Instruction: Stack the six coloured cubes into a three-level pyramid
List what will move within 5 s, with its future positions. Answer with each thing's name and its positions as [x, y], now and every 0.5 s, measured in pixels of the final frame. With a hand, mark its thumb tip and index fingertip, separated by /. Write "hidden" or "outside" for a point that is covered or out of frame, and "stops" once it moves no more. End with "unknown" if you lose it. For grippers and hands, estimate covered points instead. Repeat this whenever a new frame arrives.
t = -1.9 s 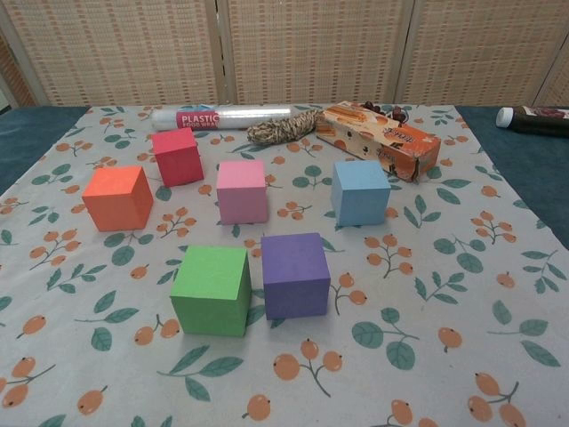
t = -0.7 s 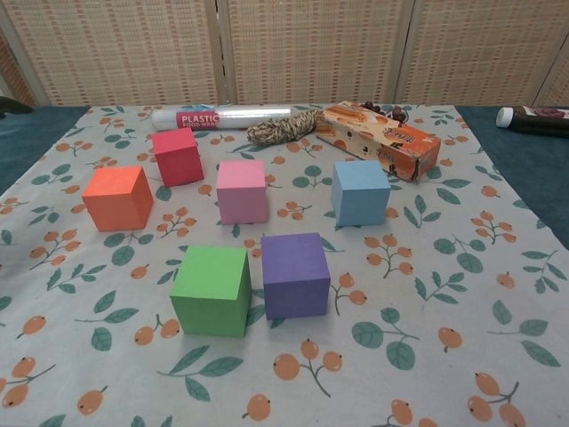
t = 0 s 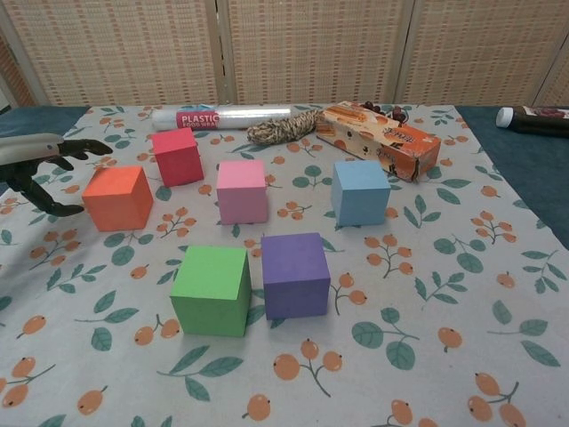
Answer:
orange cube: [118, 198] [120, 197] [126, 186] [164, 187] [176, 184] [186, 186] [193, 189] [196, 190] stops
five-fingered robot hand: [84, 209]/[112, 151] [101, 206]/[124, 149] [107, 193]/[127, 155] [144, 194]/[165, 155] [158, 190]/[178, 152] [169, 193]/[189, 156] [178, 196]/[198, 158] [183, 197]/[203, 159] [185, 198]/[204, 157] [186, 201]/[206, 155] [186, 203]/[208, 153]

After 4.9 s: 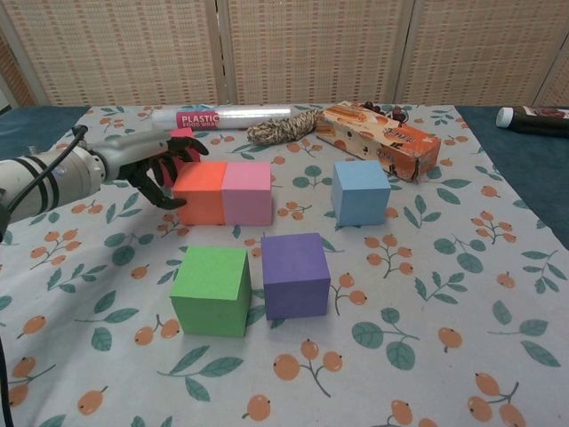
red cube: [178, 157] [178, 157] [178, 157] [178, 157] [178, 157] [178, 157] [178, 157] [178, 157] [178, 156] [171, 144] [131, 131]
five-fingered robot hand: [187, 202]/[208, 154] [181, 208]/[208, 150] [164, 204]/[192, 143] [134, 155]/[155, 112] [131, 132]/[148, 92] [159, 144]/[176, 96] [167, 152]/[185, 107] [170, 157]/[188, 115] [170, 157]/[185, 116] [163, 145]/[177, 114] [119, 134]/[136, 99]

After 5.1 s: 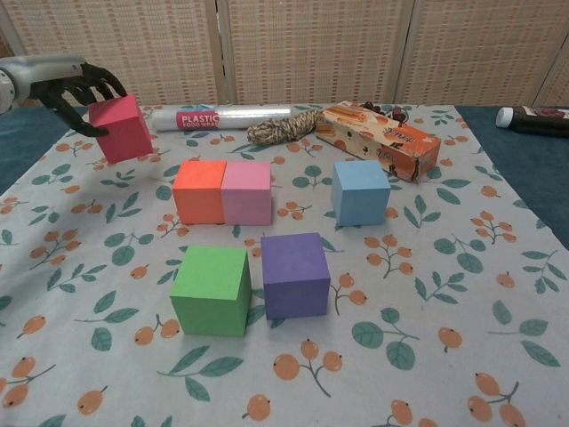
red cube: [121, 129] [100, 176] [125, 186] [138, 189] [146, 191] [151, 192] stops
five-fingered robot hand: [108, 133]/[126, 96] [84, 183]/[112, 141] [110, 192]/[139, 153] [123, 194]/[155, 156] [132, 194]/[165, 159] [138, 196]/[171, 161] [141, 196]/[174, 161] [143, 196]/[175, 161] [144, 199]/[178, 159] [144, 203]/[181, 157] [131, 203]/[171, 152]

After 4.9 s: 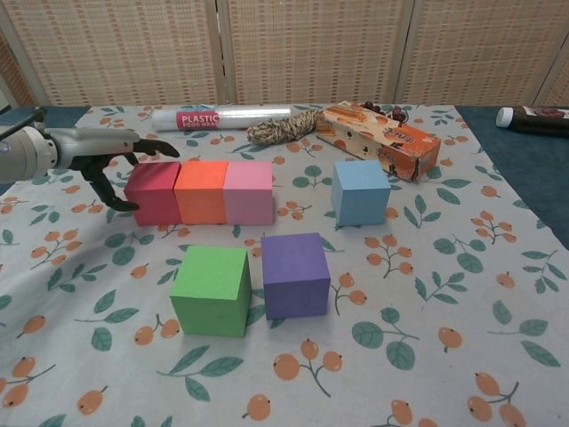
green cube: [212, 290] [212, 290] [212, 290] [212, 290] [212, 290] [212, 290] [212, 290] [212, 290] [214, 290] [212, 282] [193, 240]
five-fingered robot hand: [139, 207]/[179, 156] [98, 188]/[139, 136] [114, 187]/[154, 137] [131, 187]/[169, 138] [127, 176]/[162, 122] [134, 211]/[192, 145] [142, 277]/[219, 205] [160, 305]/[236, 231] [185, 309]/[255, 233] [194, 300]/[254, 232] [179, 255]/[226, 202]

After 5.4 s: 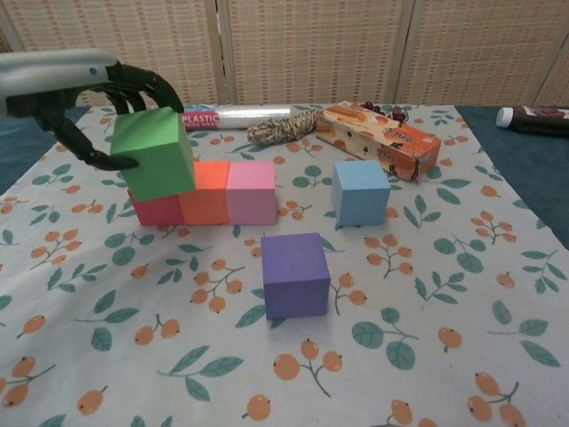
green cube: [154, 154] [171, 132] [178, 148] [174, 152] stops
five-fingered robot hand: [138, 164]/[182, 112] [156, 138]/[199, 96] [163, 152]/[208, 116] [159, 156]/[204, 124] [155, 154]/[202, 117] [158, 152]/[207, 103] [170, 158]/[210, 116] [175, 155]/[205, 126] [175, 157]/[205, 130] stops

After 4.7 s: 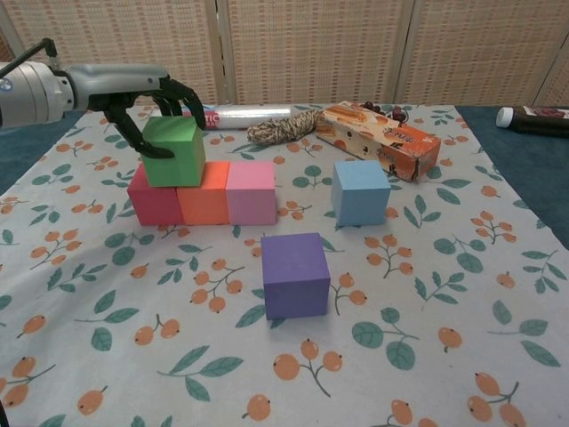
five-fingered robot hand: [173, 155]/[204, 129] [176, 159]/[206, 131] [174, 160]/[206, 131] [172, 159]/[204, 131] [172, 162]/[210, 124] [173, 163]/[213, 123] [175, 160]/[209, 128] [176, 162]/[207, 133] [175, 163]/[209, 131] [172, 165]/[213, 127] [168, 160]/[214, 110]

